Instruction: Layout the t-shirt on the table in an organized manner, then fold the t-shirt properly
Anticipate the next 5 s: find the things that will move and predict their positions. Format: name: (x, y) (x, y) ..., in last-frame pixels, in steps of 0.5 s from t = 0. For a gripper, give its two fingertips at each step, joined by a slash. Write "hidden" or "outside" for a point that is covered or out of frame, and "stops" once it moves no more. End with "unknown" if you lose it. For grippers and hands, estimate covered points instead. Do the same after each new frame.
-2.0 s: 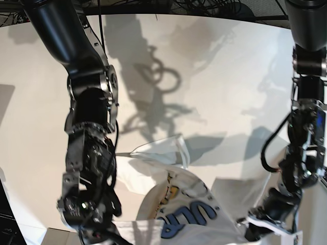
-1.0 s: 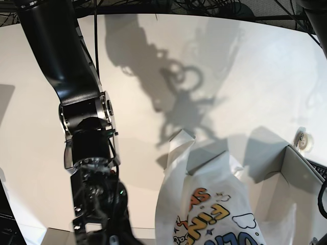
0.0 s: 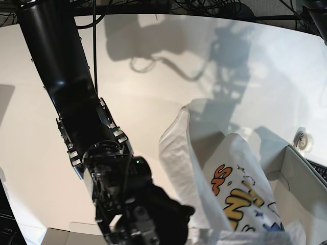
white printed t-shirt: (225, 191) (230, 193) (235, 195) (227, 198) (219, 202) (222, 202) (233, 200) (255, 191) (275, 162) (286, 149) (234, 137)
robot's right gripper: outside (318, 235)/(317, 235) outside outside outside outside outside outside outside outside (147, 219)/(146, 219)

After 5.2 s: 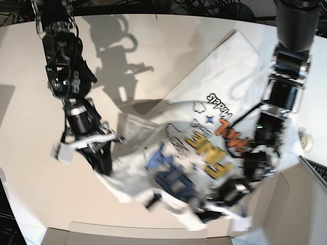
white printed t-shirt: (198, 130) (190, 119) (187, 114) (191, 114) (190, 113) (179, 107) (171, 102) (163, 102) (162, 102) (160, 103) (159, 106)
robot's left gripper: (194, 197)/(193, 197) (130, 193)/(129, 192) (101, 178)/(100, 178) (97, 183)/(97, 183) (103, 187)/(102, 187) (72, 162)/(71, 161) (87, 195)/(86, 195) (77, 170)/(52, 155) (57, 140)/(42, 114) (68, 155)/(59, 133) (148, 158)/(124, 142)
robot's right gripper: (113, 174)/(112, 174) (81, 121)/(80, 121) (104, 86)/(103, 85) (145, 106)/(145, 105) (172, 68)/(171, 68) (105, 73)/(104, 73) (109, 50)/(108, 49) (111, 51)/(110, 51) (114, 51)/(114, 50) (115, 60)/(115, 59) (110, 95)/(108, 93)

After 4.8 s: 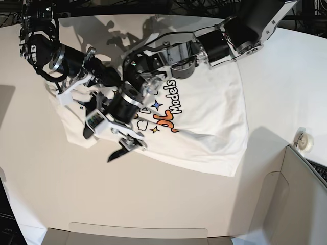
white printed t-shirt: (159, 105) (159, 106) (159, 106) (159, 106) (162, 107) (167, 108) stops
robot's left gripper: (112, 161)/(92, 141) (189, 149)/(163, 138) (218, 102)/(217, 102) (181, 71)/(180, 71) (201, 67)/(200, 67) (228, 79)/(227, 79) stops
robot's right gripper: (121, 78)/(120, 77) (98, 108)/(90, 102) (91, 96)/(91, 96) (126, 68)/(126, 68) (122, 46)/(122, 46) (97, 37)/(97, 37) (151, 44)/(151, 44) (143, 27)/(143, 27) (116, 27)/(116, 27) (70, 35)/(70, 35) (100, 45)/(100, 45)

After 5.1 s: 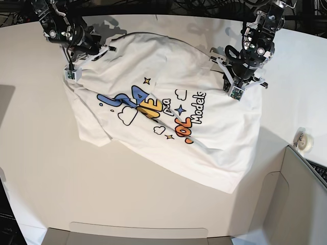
white printed t-shirt: (167, 108) (167, 108) (167, 108) (168, 108) (165, 107) (162, 105) (159, 103) (155, 105) (157, 96) (156, 90) (155, 88)
robot's left gripper: (230, 79)/(229, 79) (229, 79)/(229, 79) (230, 81)/(229, 80) (231, 82)/(230, 82) (230, 82)/(229, 82) (230, 82)/(229, 81) (230, 81)/(229, 81) (229, 65)/(228, 64) (225, 43)/(224, 43) (221, 31)/(220, 30) (219, 30)/(219, 30)
robot's right gripper: (101, 49)/(101, 49) (93, 76)/(93, 76) (153, 80)/(153, 80) (139, 48)/(139, 48) (121, 50)/(121, 50) (91, 59)/(91, 59) (60, 69)/(60, 69) (43, 84)/(43, 84) (49, 100)/(49, 100) (48, 101)/(48, 101) (59, 120)/(59, 120)

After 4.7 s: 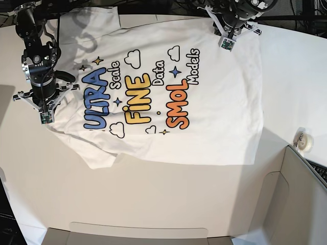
white printed t-shirt: (155, 88) (155, 88) (154, 88) (151, 89) (146, 90) (142, 91) (143, 90) (142, 90) (137, 93) stops
robot's left gripper: (218, 22)/(217, 21) (222, 61)/(221, 61) (230, 95)/(229, 95) (237, 149)/(236, 149) (240, 126)/(240, 126) (240, 122)/(239, 121) (242, 113)/(241, 112) (233, 112)/(233, 112) (219, 105)/(218, 104) (209, 92)/(208, 91) (218, 98)/(218, 97)
robot's right gripper: (52, 108)/(52, 108) (66, 127)/(66, 127) (69, 129)/(69, 129) (90, 139)/(90, 139) (90, 138)/(90, 138) (72, 156)/(72, 156) (54, 176)/(49, 178) (84, 152)/(84, 152) (91, 163)/(90, 163) (93, 184)/(88, 187) (66, 184)/(54, 188)

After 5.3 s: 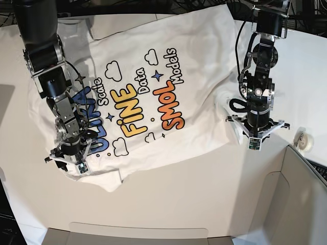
white printed t-shirt: (135, 93) (135, 93) (133, 90) (134, 85) (136, 88) (135, 97) (135, 106) stops
robot's left gripper: (256, 139)/(255, 139) (251, 141)/(250, 141) (239, 128)/(238, 128) (238, 126)/(237, 126) (216, 106)/(215, 106) (222, 82)/(222, 81) (232, 97)/(232, 97) (232, 96)/(232, 95) (239, 125)/(229, 122) (275, 107)/(266, 108) (262, 62)/(257, 64)
robot's right gripper: (78, 162)/(66, 166) (73, 155)/(60, 160) (77, 130)/(75, 132) (59, 112)/(57, 113) (83, 134)/(81, 135) (81, 141)/(79, 142) (78, 147)/(76, 148) (80, 150)/(78, 151) (61, 175)/(58, 176) (28, 104)/(16, 97) (41, 48)/(32, 41)

